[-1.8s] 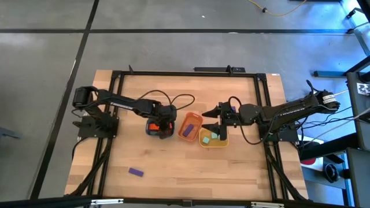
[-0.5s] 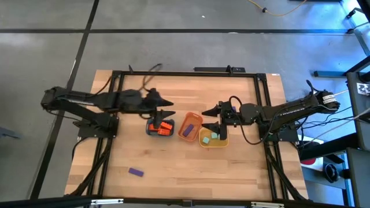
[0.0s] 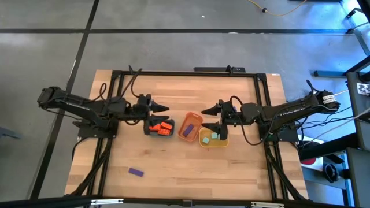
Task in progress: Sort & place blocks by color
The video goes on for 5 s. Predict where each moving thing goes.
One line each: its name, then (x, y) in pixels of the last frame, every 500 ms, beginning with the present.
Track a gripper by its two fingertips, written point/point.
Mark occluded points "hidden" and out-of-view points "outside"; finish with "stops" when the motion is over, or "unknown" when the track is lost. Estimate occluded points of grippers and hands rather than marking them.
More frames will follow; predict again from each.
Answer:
purple rectangular block: (136, 172) (136, 172) (136, 172) hidden hidden hidden hidden hidden (151, 154) (166, 103) (169, 102)
robot's left gripper: (169, 109)/(169, 117) (169, 111)/(169, 118) (161, 135)/(161, 143) (146, 169)/(144, 178) (138, 171)/(135, 179) (136, 169)/(133, 177) (138, 168)/(135, 175) (139, 169)/(138, 173) (150, 155)/(150, 158) (167, 103)/(167, 107) (171, 102)/(171, 105)

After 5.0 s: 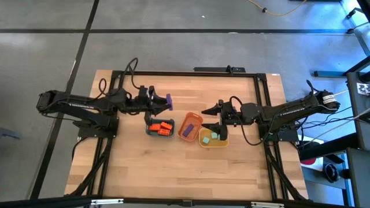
purple rectangular block: (169, 102) (179, 108) (189, 113) (197, 117) (197, 117) (206, 116) (213, 113) (205, 116) (193, 123) stops
robot's left gripper: (171, 102)/(171, 105) (171, 102)/(171, 106) (188, 117)/(188, 120) (198, 117)/(198, 121) (198, 117)/(198, 120) (191, 115)/(191, 121) (168, 102)/(168, 109) (160, 97)/(161, 104) stops
robot's right gripper: (202, 124)/(202, 113) (202, 124)/(202, 113) (198, 119)/(199, 108) (195, 119)/(197, 108) (196, 116)/(196, 112) (200, 117)/(200, 114) (215, 110)/(215, 107) (197, 115)/(198, 111) (188, 124)/(189, 121) (189, 123)/(191, 119) (188, 124)/(192, 116)

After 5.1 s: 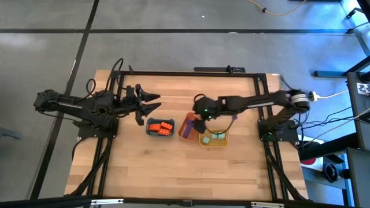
purple rectangular block: (234, 113) hidden (234, 113) (234, 113) (234, 113) (234, 113) (235, 112) (235, 112) (229, 110) (206, 99) (203, 103)
robot's right gripper: (191, 123)/(194, 115) (214, 117)/(217, 109) (218, 111)/(219, 102) (217, 105)/(219, 99) (233, 106)/(242, 104) (230, 113)/(238, 113) (231, 114)/(238, 113) (234, 114)/(238, 114) (228, 113)/(230, 112) (206, 102)/(207, 100) (202, 106)/(202, 102)

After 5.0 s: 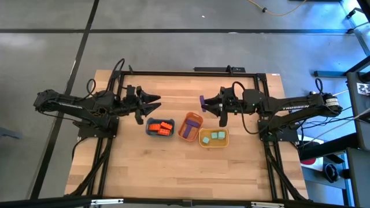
purple rectangular block: (203, 103) (200, 105) (188, 117) (188, 132) stops
robot's left gripper: (160, 97)/(161, 103) (161, 98)/(161, 104) (161, 98)/(161, 104) (161, 98)/(161, 104) (161, 97)/(161, 104) (161, 98)/(161, 104) (161, 98)/(161, 104) (161, 102)/(161, 107) (158, 104)/(158, 104) (143, 96)/(143, 96) (143, 103)/(143, 103)
robot's right gripper: (202, 106)/(202, 102) (202, 105)/(202, 102) (188, 118)/(188, 115) (188, 134)/(188, 131) (188, 135)/(189, 130) (191, 134)/(192, 129) (207, 130)/(208, 124) (211, 116)/(210, 109) stops

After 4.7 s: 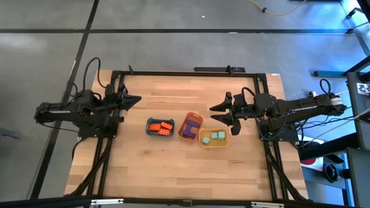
robot's left gripper: (142, 98)/(142, 98) (141, 105)/(141, 105) (143, 109)/(143, 109) (145, 116)/(145, 116) stops
robot's right gripper: (211, 116)/(210, 109) (211, 116)/(210, 109) (211, 116)/(210, 109) (211, 116)/(210, 110) (212, 115)/(211, 109) (226, 112)/(226, 112) (235, 112)/(235, 112) (233, 114)/(233, 114) (230, 121)/(230, 121) (231, 127)/(231, 126) (231, 127)/(231, 126)

